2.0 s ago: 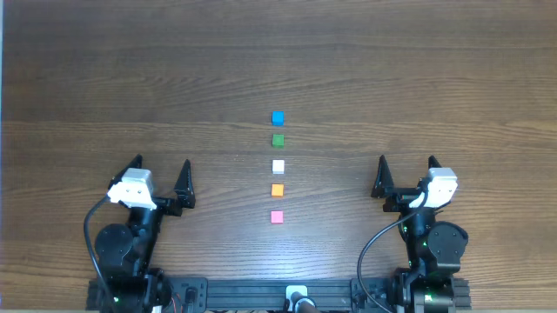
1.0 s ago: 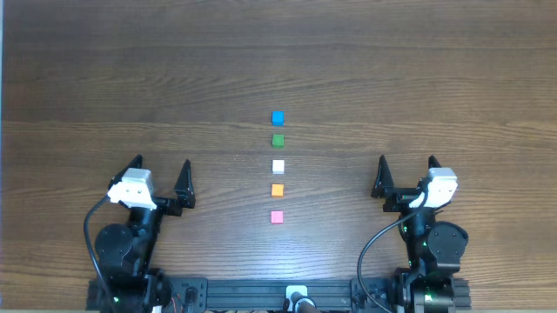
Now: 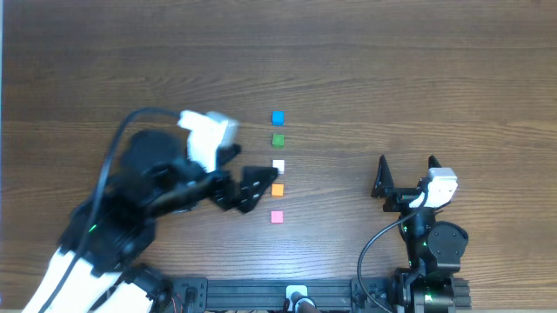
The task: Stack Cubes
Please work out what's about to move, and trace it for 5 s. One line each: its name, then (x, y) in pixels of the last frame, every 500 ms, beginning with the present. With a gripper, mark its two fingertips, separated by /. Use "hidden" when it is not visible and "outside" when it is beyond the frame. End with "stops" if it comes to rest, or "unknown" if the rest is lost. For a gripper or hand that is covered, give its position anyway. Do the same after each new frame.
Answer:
robot's left gripper: (240, 149)/(274, 170) (259, 206)/(301, 205) (258, 223)/(293, 217) (267, 217)/(299, 214) (266, 219)/(293, 218) (270, 220)/(286, 220) (274, 220)/(282, 220) (280, 171)/(288, 170) (275, 166)/(283, 166) stops

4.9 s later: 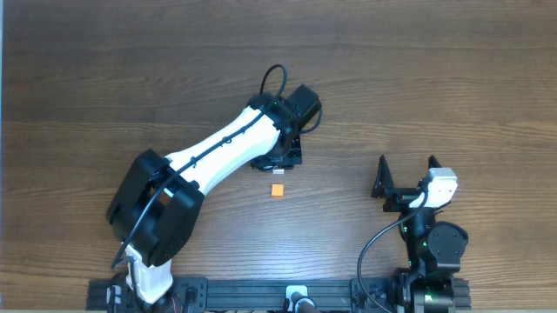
robot's left gripper: (273, 166)/(281, 165) (274, 166)/(282, 166) (272, 167)/(284, 166) (270, 166)/(288, 165) (273, 166)/(286, 166) (275, 165)/(287, 165) (276, 166)/(286, 166) (276, 166)/(286, 166) (275, 165)/(286, 165) (266, 166)/(293, 165) (265, 196)/(292, 197)

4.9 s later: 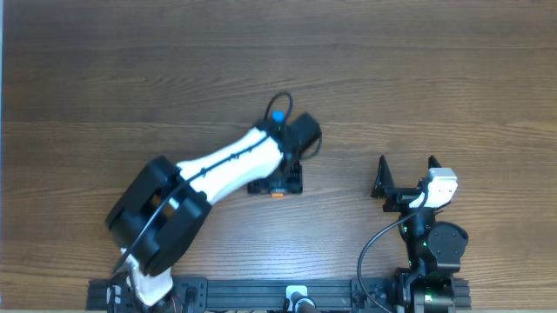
robot's left gripper: (263, 188)/(290, 188) (270, 199)/(288, 199) (270, 197)/(283, 196) (274, 194)/(281, 194) (269, 193)/(277, 193) (277, 156)/(285, 155) (277, 160)/(285, 160) (276, 161)/(284, 161) (275, 163)/(284, 162) (275, 163)/(284, 162) (271, 163)/(290, 161)

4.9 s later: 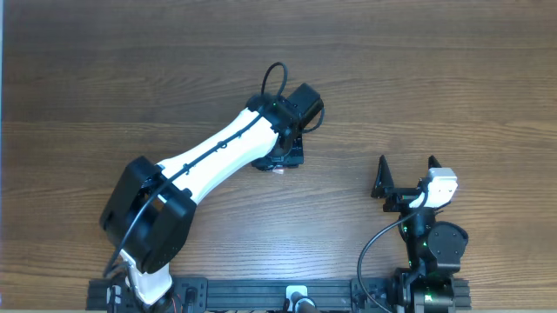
robot's left gripper: (272, 164)/(287, 163) (267, 130)/(300, 124) (184, 47)/(217, 33) (117, 98)/(164, 104) (135, 155)/(182, 162) (141, 150)/(188, 160) (146, 155)/(191, 164) stops
robot's right gripper: (382, 159)/(427, 160) (382, 159)/(427, 160) (382, 159)/(427, 160) (382, 159)/(427, 160) (382, 159)/(427, 160) (382, 159)/(427, 160) (382, 159)/(427, 160) (382, 159)/(427, 160) (374, 160)/(419, 153) (388, 126)/(441, 121) (368, 104)/(413, 110)

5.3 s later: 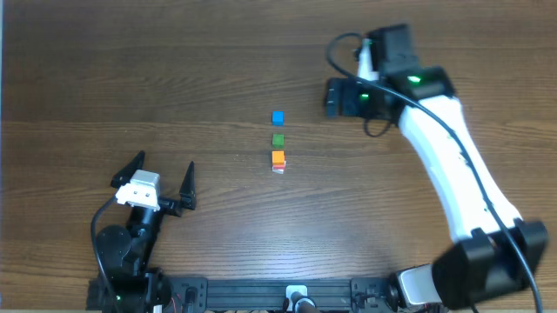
green cube: (278, 141) (278, 141) (278, 141) (278, 141) (278, 141) (278, 141) (278, 141) (275, 130) (275, 130) hidden (272, 150)
robot's right gripper: (323, 103)/(365, 106) (265, 124)/(306, 120) (258, 139)/(295, 135) (262, 143)/(293, 141) (268, 143)/(286, 142) (270, 143)/(282, 143) (274, 143)/(278, 143) (271, 131)/(275, 131) (276, 133)/(281, 132) (263, 149)/(268, 148) (271, 152)/(276, 152)

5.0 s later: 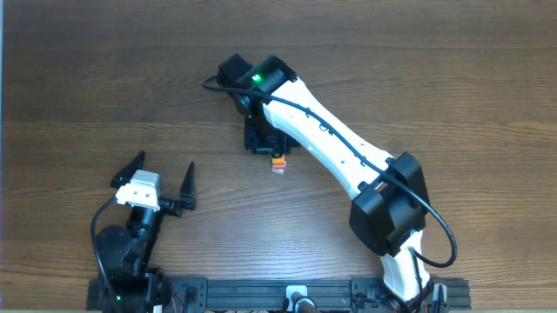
robot's right gripper: (271, 152)/(276, 152) (279, 156)/(284, 156) (275, 154)/(280, 154) (274, 155)/(279, 155) (273, 156)/(278, 156) (273, 156)/(278, 156) (267, 157)/(284, 157) (257, 152)/(289, 151) (263, 109)/(297, 108) (262, 118)/(290, 116) (265, 122)/(289, 121)

